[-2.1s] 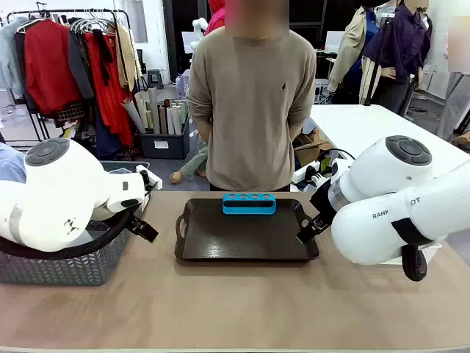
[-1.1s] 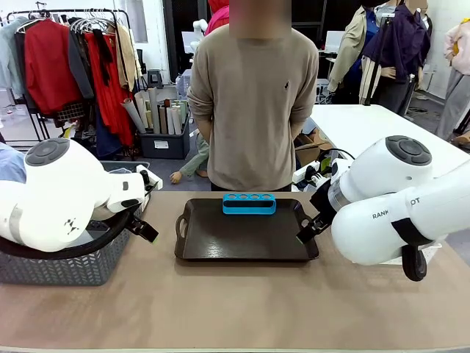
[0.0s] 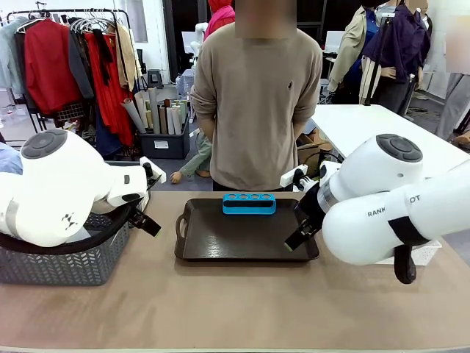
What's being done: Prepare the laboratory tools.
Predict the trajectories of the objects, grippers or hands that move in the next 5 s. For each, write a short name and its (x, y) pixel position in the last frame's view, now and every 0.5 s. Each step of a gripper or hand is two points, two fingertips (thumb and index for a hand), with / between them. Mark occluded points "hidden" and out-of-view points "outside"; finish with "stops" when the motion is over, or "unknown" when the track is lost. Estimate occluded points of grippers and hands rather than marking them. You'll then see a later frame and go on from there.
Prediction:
hand on the left: outside outside (213, 181)/(211, 186) (208, 188)/(203, 193) (208, 188)/(204, 193) (208, 187)/(204, 192) (208, 190)/(203, 196) (207, 194)/(202, 201) (206, 198)/(201, 206) stops
hand on the right: outside outside outside (292, 187)/(295, 192) (292, 187)/(295, 192) (293, 187)/(296, 191) (293, 190)/(296, 195) (292, 194)/(296, 200) (292, 198)/(297, 206) (319, 189)/(326, 194) (352, 177)/(363, 177)
robot's left gripper: (155, 235)/(133, 219) (156, 210)/(138, 188) (150, 201)/(132, 178) (153, 204)/(135, 181) (153, 200)/(139, 179) (139, 150)/(125, 133) (114, 114)/(101, 102) (110, 94)/(96, 82) (109, 79)/(96, 67) stops
robot's right gripper: (305, 224)/(283, 240) (299, 202)/(278, 216) (308, 185)/(287, 197) (306, 188)/(284, 201) (301, 180)/(279, 189) (306, 137)/(285, 138) (333, 104)/(317, 102) (343, 78)/(330, 76) (349, 67)/(337, 66) stops

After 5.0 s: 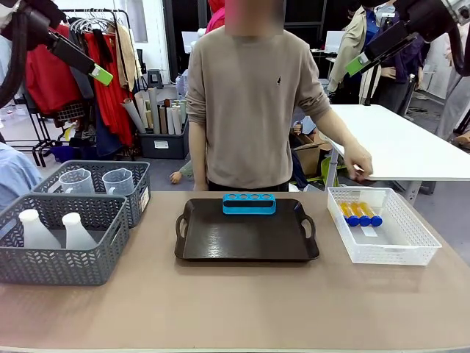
blue-capped test tube with yellow liquid: (370, 214) (371, 202) (372, 190) (344, 156) (288, 97) (262, 47) (253, 16) hidden (264, 94) (265, 128) (268, 185)
hand on the right: (352, 177)/(363, 177) (359, 178)/(370, 179) (365, 178)/(377, 180) (346, 152)/(351, 149) (296, 89)/(291, 77) (269, 35)/(262, 26) (261, 1)/(254, 0) outside (270, 84)/(265, 71) (272, 119)/(267, 109) (276, 178)/(269, 172)
robot's left gripper: (108, 80)/(95, 68) (108, 80)/(95, 68) (88, 93)/(74, 77) (83, 93)/(68, 80) (62, 110)/(43, 101) (59, 123)/(39, 115) (59, 133)/(36, 125) (65, 166)/(38, 163) (71, 178)/(42, 176) (71, 179)/(43, 176) (73, 188)/(47, 185)

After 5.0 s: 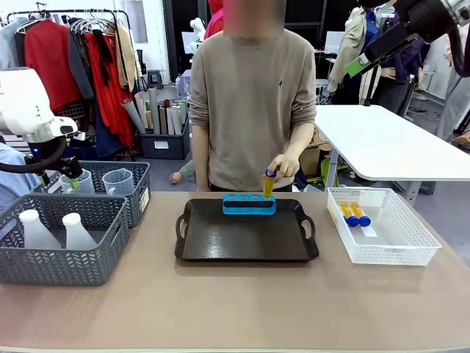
blue-capped test tube with yellow liquid: (268, 185) (268, 189) (267, 194) stops
blue-capped test tube with orange liquid: (360, 214) (360, 214) (360, 214) (360, 214) (360, 214) (360, 214) (362, 212) (344, 174) (312, 112) (279, 74) (262, 30)
clear plastic measuring cup: (76, 187) (76, 187) (76, 186) (73, 177) (69, 163) (64, 140) (57, 118) (62, 107) (76, 98) (124, 98) (167, 109)
hand on the left: (209, 200)/(203, 208) (213, 199)/(208, 208) (217, 199)/(212, 207) (219, 199)/(214, 207) (219, 199)/(214, 207) (216, 197)/(211, 206) (212, 196)/(206, 204) (209, 197)/(204, 205) stops
hand on the right: (276, 178)/(269, 172) (283, 176)/(274, 172) (290, 173)/(280, 171) (305, 174)/(299, 174) (325, 177)/(328, 179) (349, 197)/(357, 202) (361, 213)/(370, 220) (346, 173)/(352, 172) (318, 109)/(320, 97) (283, 66)/(281, 54) outside
robot's left gripper: (73, 188)/(47, 185) (77, 194)/(52, 191) (74, 199)/(58, 196) (67, 197)/(63, 197) (63, 185)/(59, 185) (50, 148)/(46, 147) (34, 121)/(30, 120) (35, 122)/(32, 121) (49, 104)/(46, 102) (100, 100)/(100, 97) (151, 113)/(151, 110)

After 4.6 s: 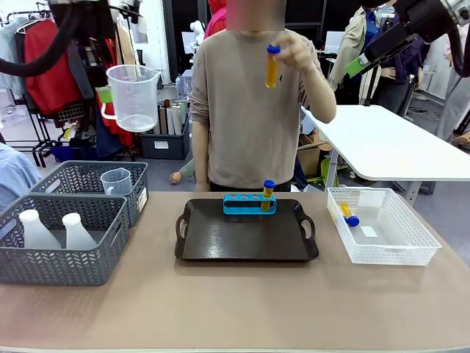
blue-capped test tube with orange liquid: (272, 67) (260, 21) hidden (253, 6) (254, 50) (253, 127) (255, 177) (256, 193) stops
clear plastic measuring cup: (134, 98) (176, 111) (192, 116) (205, 130) (225, 155) (224, 160) (220, 158) (227, 167) (252, 181) (278, 196) (283, 205)
hand on the left: (208, 199)/(203, 207) (209, 199)/(204, 207) (209, 199)/(204, 207) (209, 199)/(204, 207) (209, 199)/(204, 207) (210, 199)/(205, 207) (211, 199)/(205, 207) (211, 199)/(206, 207) (215, 199)/(210, 207) (219, 199)/(214, 207) (220, 199)/(214, 207)
hand on the right: (276, 57)/(273, 45) outside outside (261, 0)/(254, 0) (259, 41)/(254, 33) (258, 117)/(252, 108) (260, 167)/(252, 163) (261, 181)/(253, 180) (284, 187)/(284, 190) (307, 192)/(314, 198) (305, 196)/(310, 204)
robot's left gripper: (109, 100)/(109, 97) (160, 115)/(160, 112) (168, 116)/(168, 113) (180, 129)/(181, 126) (208, 160)/(209, 157) (205, 160)/(206, 157) (199, 159)/(199, 156) (202, 163)/(203, 160) (234, 183)/(235, 181) (259, 196)/(259, 193) (266, 205)/(266, 202)

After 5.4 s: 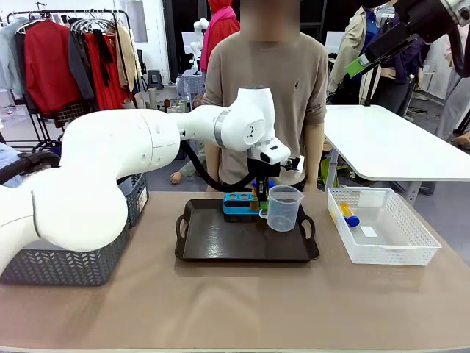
blue-capped test tube with yellow liquid: (349, 214) (349, 214) (349, 214) (349, 214) (349, 214) (350, 214) (354, 205) (352, 166) (326, 120) (287, 89) (260, 57)
hand on the left: (220, 199)/(214, 207) (217, 198)/(212, 206) (213, 196)/(207, 204) (211, 196)/(206, 204) (211, 196)/(206, 204) (212, 196)/(207, 204) (212, 196)/(207, 204) (212, 196)/(207, 204) (210, 197)/(205, 205) (208, 197)/(203, 205) (207, 198)/(202, 206)
hand on the right: (305, 196)/(309, 204) (302, 196)/(306, 204) (305, 191)/(310, 197) (322, 174)/(330, 181) (340, 184)/(349, 193) (350, 212)/(360, 220) (355, 203)/(364, 210) (356, 160)/(365, 161) (331, 118)/(335, 108) (291, 83)/(290, 73) (267, 63)/(263, 51)
robot's left gripper: (266, 209)/(266, 207) (263, 216)/(264, 209) (253, 211)/(255, 195) (250, 210)/(252, 190) (250, 211)/(253, 191) (234, 185)/(233, 165) (184, 162)/(168, 142) (135, 154)/(113, 136) (136, 152)/(114, 135) (82, 143)/(55, 128) (46, 160)/(15, 151)

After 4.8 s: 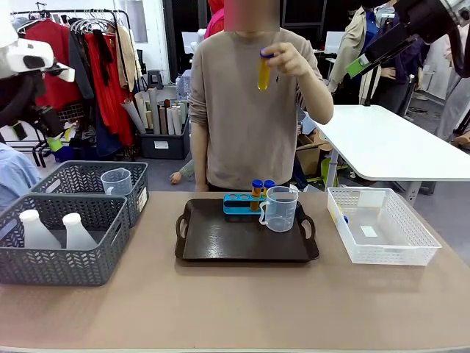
blue-capped test tube with yellow liquid: (264, 70) (253, 37) (241, 4) (242, 7) (242, 10) (240, 72) (241, 149) (244, 185) (245, 196) stops
white plastic conical flask: (40, 238) (40, 238) (40, 238) (40, 238) (40, 238) (39, 238) (39, 238) (38, 235) (34, 225) (21, 175) (23, 100)
hand on the left: (207, 198)/(202, 206) (207, 199)/(202, 207) (206, 200)/(201, 208) (207, 200)/(202, 208) (207, 200)/(202, 208) (208, 200)/(203, 208) (209, 199)/(204, 207) (210, 198)/(205, 207) (212, 198)/(207, 206) (218, 198)/(213, 206) (218, 198)/(213, 206)
hand on the right: (267, 63)/(263, 51) outside outside outside (250, 0)/(243, 0) (245, 61)/(238, 54) (245, 140)/(237, 134) (248, 176)/(241, 173) (251, 183)/(245, 184) (280, 162)/(269, 159) (330, 177)/(336, 182)
robot's left gripper: (56, 147)/(25, 137) (42, 182)/(11, 175) (34, 201)/(1, 197) (37, 202)/(6, 196) (46, 218)/(17, 211) (41, 220)/(11, 215) (36, 225)/(21, 223) (35, 225)/(22, 223) (29, 212)/(16, 210) (13, 160)/(0, 156) (12, 81)/(0, 73)

